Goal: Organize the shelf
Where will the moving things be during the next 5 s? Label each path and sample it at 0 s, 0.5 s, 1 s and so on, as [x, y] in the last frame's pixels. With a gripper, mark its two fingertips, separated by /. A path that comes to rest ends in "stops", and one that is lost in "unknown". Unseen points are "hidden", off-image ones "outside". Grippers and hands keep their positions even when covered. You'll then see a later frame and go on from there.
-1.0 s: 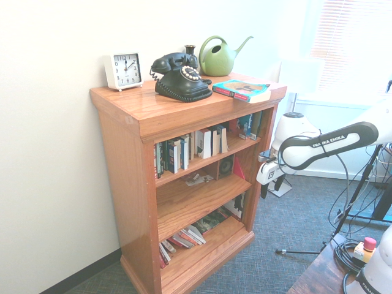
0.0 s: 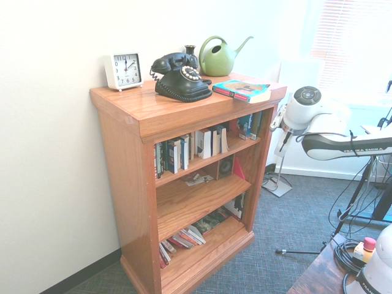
teal and red paperback book: [241, 91] [241, 91] [241, 91] [241, 91] [241, 91] [241, 91] [241, 91] [242, 89] [252, 83] [294, 93] [297, 120]
robot gripper: [279, 148]/[287, 132] [276, 123]/[281, 105] [267, 112]/[271, 93] [256, 106]/[260, 88] [251, 103]/[254, 85] [251, 102]/[254, 85] [252, 98]/[254, 90] [253, 96]/[255, 88] [260, 88]/[264, 81] [299, 98]/[305, 93] [302, 124]/[307, 120]

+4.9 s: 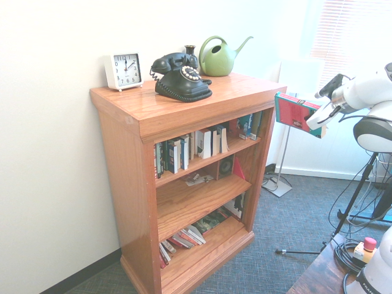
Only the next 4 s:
teal and red paperback book: [300, 115] [285, 140] [271, 142] [258, 143] [250, 142] [240, 140] [235, 139] [232, 138] [230, 137]
robot gripper: [306, 119]/[311, 115] [290, 144]/[295, 140] [275, 146]/[280, 142] [262, 148]/[267, 144] [254, 146]/[258, 143] [242, 143]/[247, 139] [236, 140]/[241, 137] [232, 140]/[241, 136] [229, 140]/[240, 135]

